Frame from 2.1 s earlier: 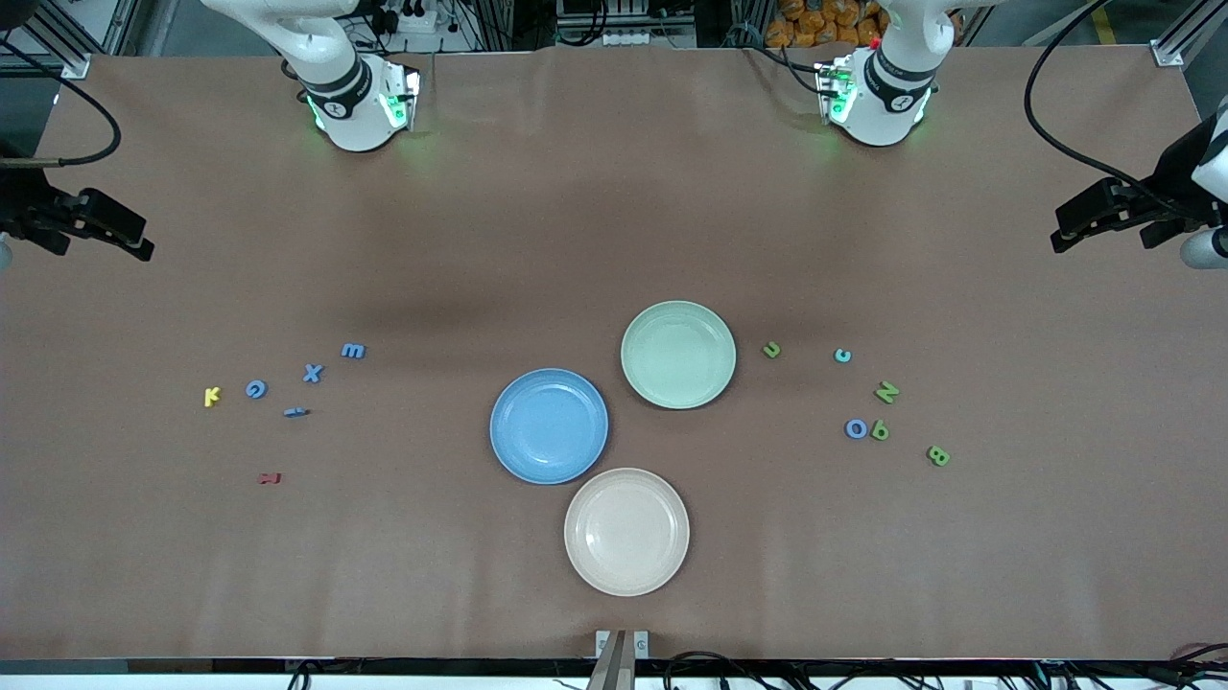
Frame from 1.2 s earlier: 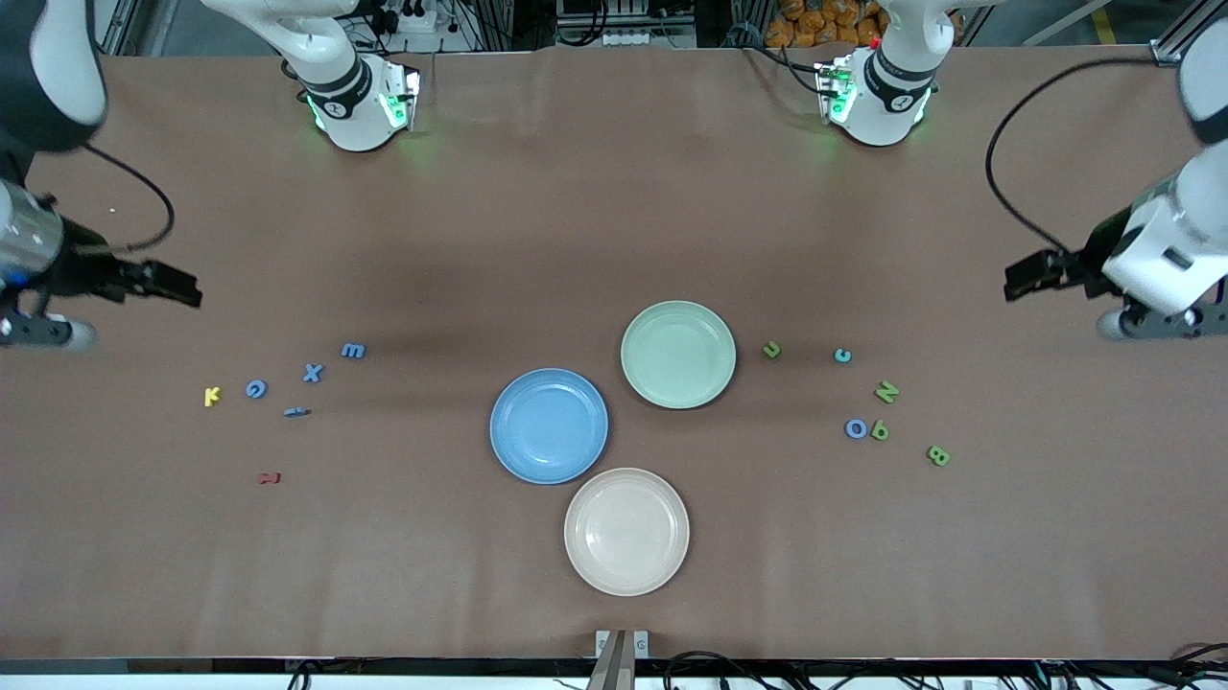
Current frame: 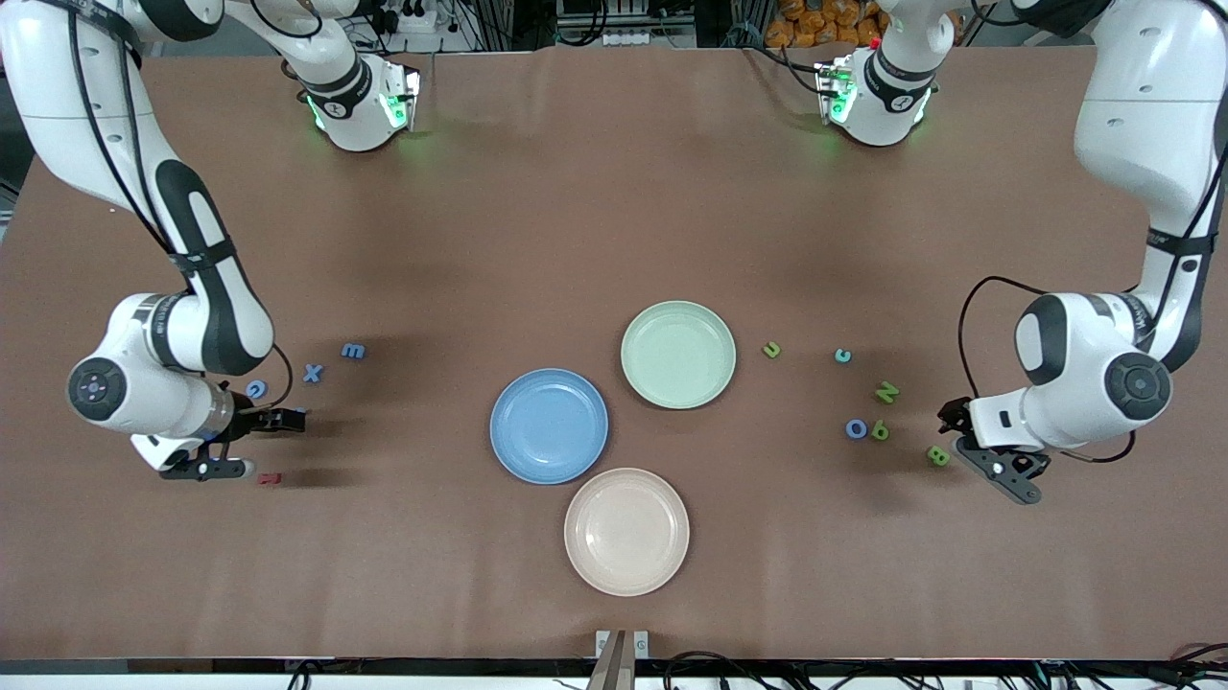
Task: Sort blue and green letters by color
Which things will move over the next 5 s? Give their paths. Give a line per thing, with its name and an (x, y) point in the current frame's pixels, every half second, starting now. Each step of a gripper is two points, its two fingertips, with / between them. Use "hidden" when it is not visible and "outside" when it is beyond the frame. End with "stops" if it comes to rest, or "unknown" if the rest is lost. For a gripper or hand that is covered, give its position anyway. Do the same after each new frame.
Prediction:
small narrow blue letter: (295, 410) hidden (295, 410) (295, 410) hidden hidden hidden hidden (556, 395) stops
green letter B: (938, 456) hidden hidden hidden hidden hidden hidden hidden (668, 355) stops
robot's left gripper: (945, 431)/(992, 467) (920, 441)/(957, 472) (922, 444)/(956, 472) (926, 447)/(955, 471) (931, 453)/(947, 466) (921, 468)/(938, 480) (781, 437)/(800, 444) (673, 375)/(691, 376) (656, 358)/(695, 356) (772, 355)/(830, 361) (777, 351)/(823, 365)
robot's right gripper: (250, 428)/(299, 426) (269, 416)/(317, 413) (270, 412)/(318, 408) (270, 410)/(318, 407) (286, 412)/(309, 411) (293, 414)/(312, 413) (379, 420)/(397, 424) (484, 391)/(501, 401) (481, 386)/(519, 416) (384, 398)/(428, 421) (319, 401)/(367, 409)

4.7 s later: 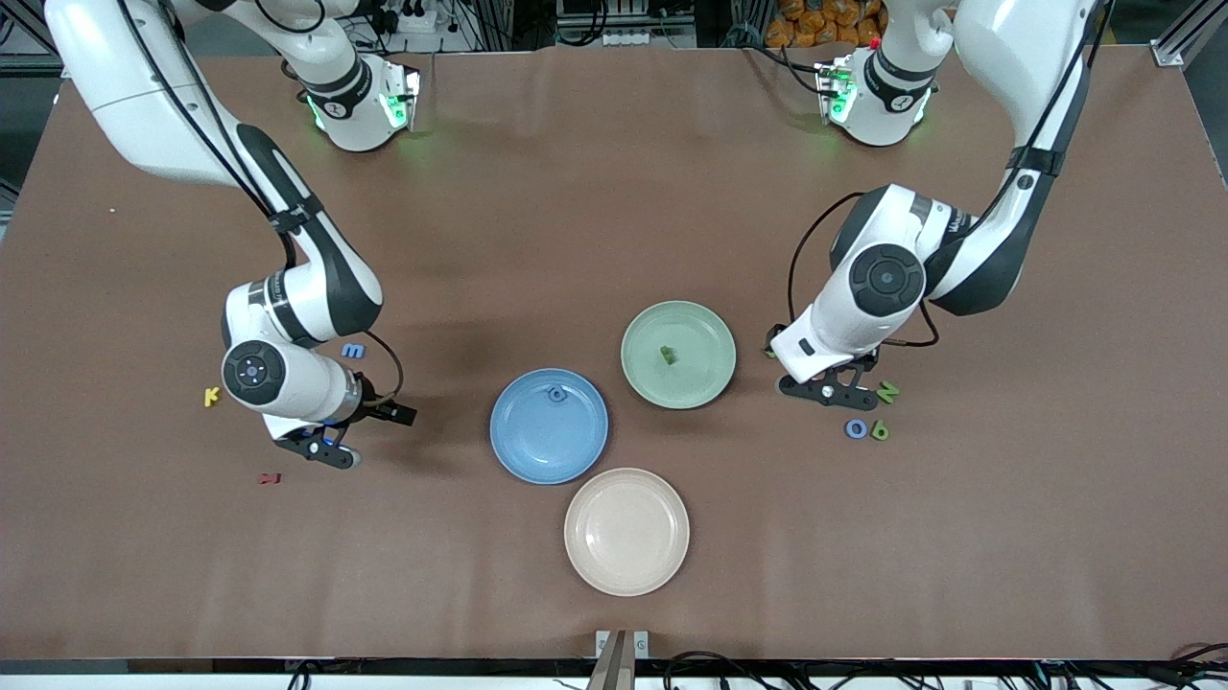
blue letter X: hidden hidden (313, 374) (313, 374) (313, 374) (313, 374) (331, 383) (390, 390) (478, 374) (533, 365) (536, 391)
small curved green letter: (771, 349) hidden hidden hidden hidden hidden hidden hidden (682, 371) stops
robot's left gripper: (782, 355)/(837, 365) (774, 348)/(817, 362) (774, 342)/(804, 356) (758, 336)/(787, 351) (757, 339)/(784, 355) (762, 346)/(780, 356) (784, 368)/(798, 374) (738, 348)/(753, 352) (694, 348)/(736, 355) (749, 361)/(802, 371) (838, 388)/(878, 402)
robot's right gripper: (360, 399)/(407, 416) (298, 398)/(345, 405) (291, 377)/(336, 383) (288, 366)/(334, 373) (288, 366)/(333, 372) (302, 370)/(323, 373) (318, 380)/(332, 383) (388, 387)/(402, 390) (481, 362)/(495, 363) (528, 356)/(542, 359) (528, 361)/(552, 367)

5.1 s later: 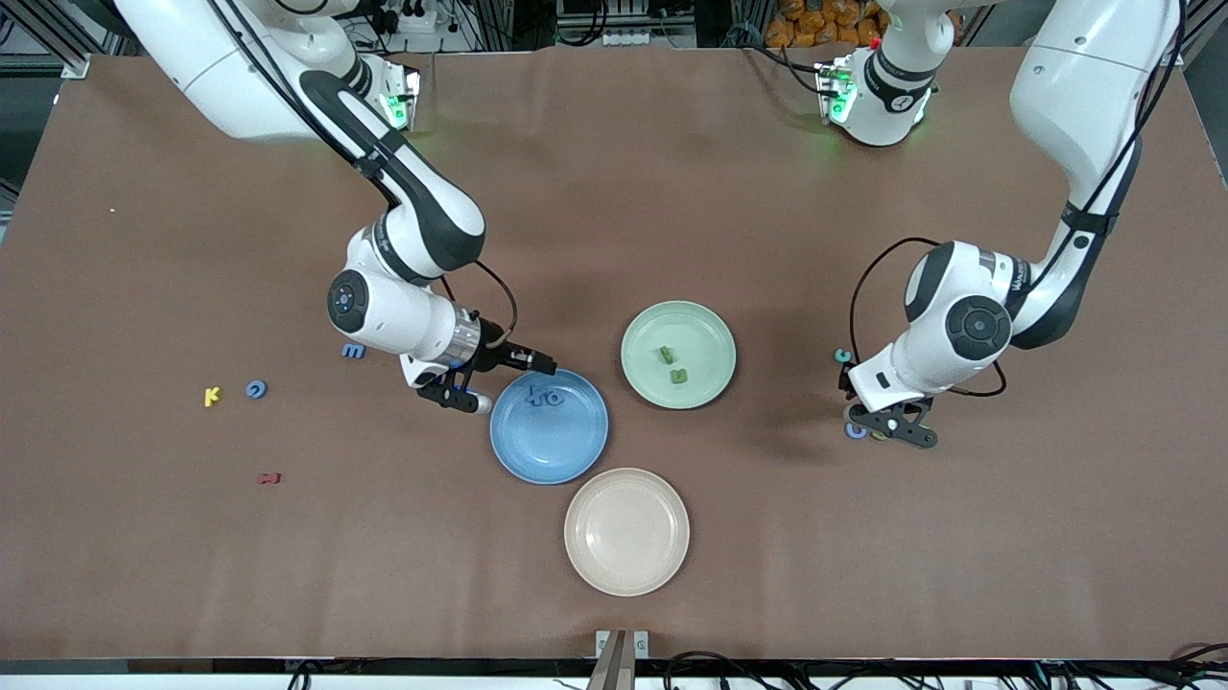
blue letter E: (353, 351) hidden hidden (353, 351) (353, 351) (353, 351) (353, 351) (353, 351) (353, 359) (369, 394) (385, 404)
robot's left gripper: (848, 395)/(880, 406) (852, 403)/(876, 412) (849, 415)/(872, 425) (847, 420)/(870, 430) (847, 422)/(869, 431) (847, 422)/(869, 431) (852, 426)/(873, 435) (871, 430)/(892, 437) (869, 427)/(889, 435) (874, 434)/(888, 439) (828, 437)/(844, 442)
robot's right gripper: (526, 361)/(552, 368) (480, 370)/(520, 383) (404, 361)/(447, 371) (316, 349)/(362, 353) (323, 345)/(367, 347) (339, 344)/(384, 346) (336, 347)/(380, 350) (336, 351)/(370, 354) (342, 360)/(362, 361) (359, 393)/(379, 394) (366, 403)/(385, 406)

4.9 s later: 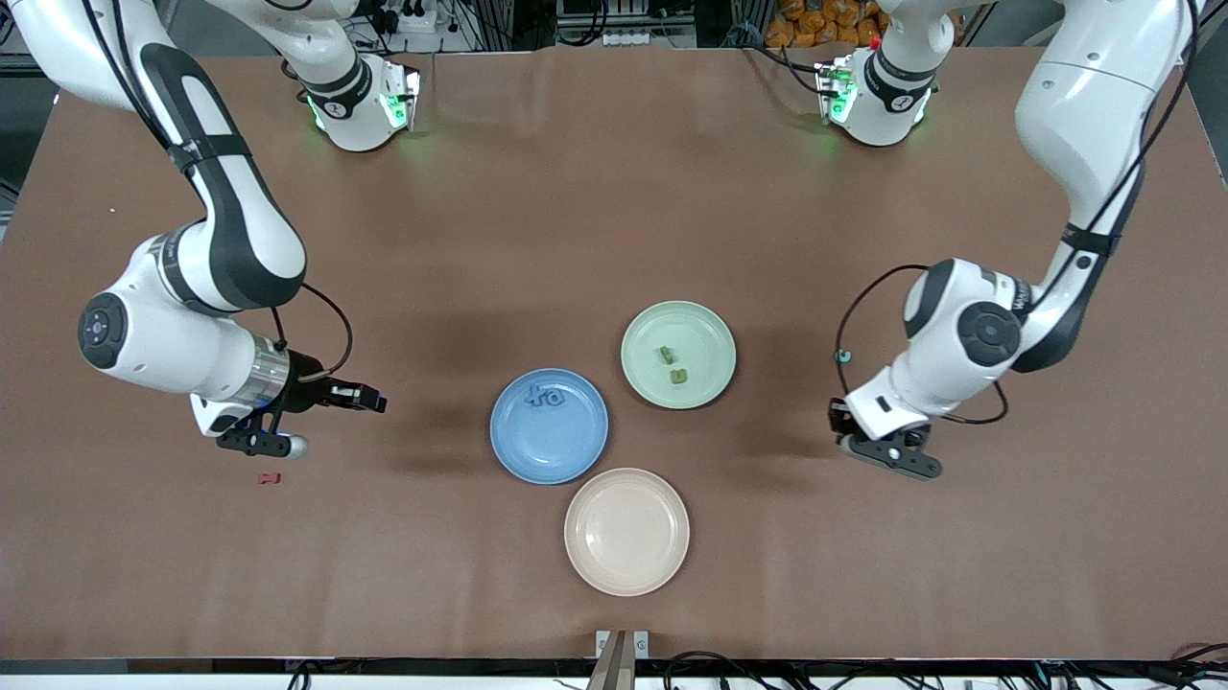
blue letter E: (378, 404) (435, 399) (485, 407) (521, 401) (529, 405) (537, 410) stops
robot's left gripper: (843, 441)/(858, 446) (704, 386)/(719, 389) (669, 361)/(701, 364) (760, 379)/(816, 381) (866, 382)/(919, 398) (873, 377)/(919, 399) (877, 381)/(912, 401) (886, 390)/(904, 401) (869, 402)/(887, 410) (732, 361)/(752, 365) (660, 343)/(686, 344)
robot's right gripper: (362, 403)/(382, 405) (422, 399)/(439, 402) (470, 407)/(486, 410) (508, 396)/(525, 399) (492, 391)/(529, 399) (428, 398)/(462, 407) (259, 402)/(304, 399) (234, 408)/(283, 401) (230, 394)/(277, 389) (235, 391)/(282, 388) (239, 389)/(279, 387)

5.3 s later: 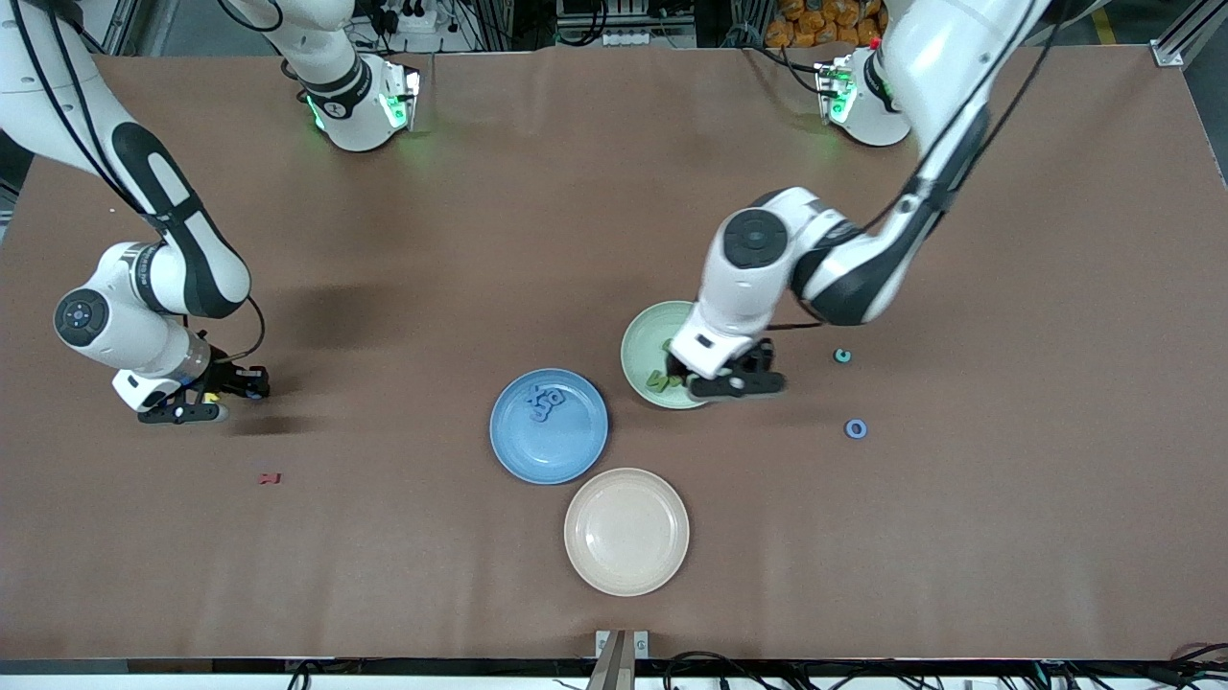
blue letter G: (255, 389) (263, 407) (320, 422) hidden (524, 424) (544, 437) (551, 445) stops
robot's left gripper: (683, 378)/(735, 375) (784, 382)/(851, 368) (911, 312)/(992, 311) (949, 244)/(1028, 247) (1038, 247)/(1112, 239) (1025, 250)/(1101, 244) (1016, 252)/(1092, 247) (1002, 258)/(1078, 255) (1010, 264)/(1086, 259) (1011, 268)/(1087, 263) (1010, 276)/(1086, 271)
robot's right gripper: (246, 392)/(266, 390) (252, 411)/(271, 409) (340, 427)/(358, 425) (436, 413)/(453, 413) (511, 418)/(528, 419) (530, 429)/(552, 431) (495, 436)/(534, 444) (421, 432)/(463, 437) (260, 413)/(310, 412) (205, 357)/(261, 360) (142, 311)/(209, 312)

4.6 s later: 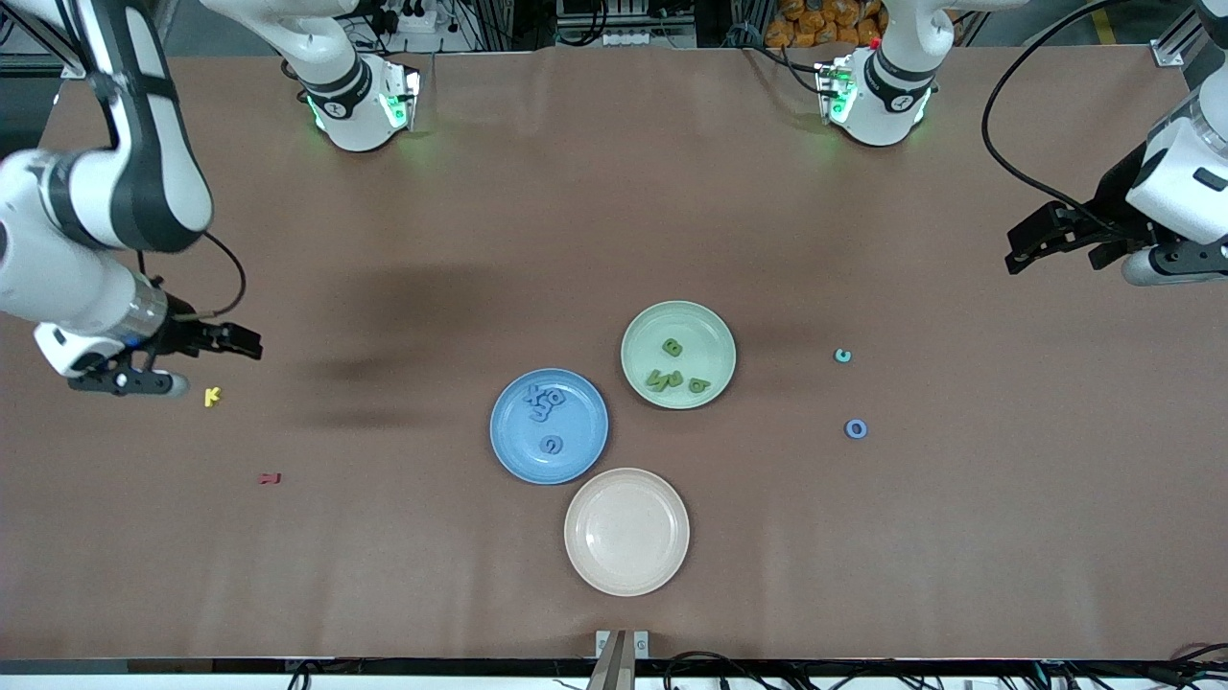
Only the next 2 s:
robot's right gripper: (200, 351)/(257, 353) (132, 309)/(200, 310) (46, 264)/(128, 265) stops

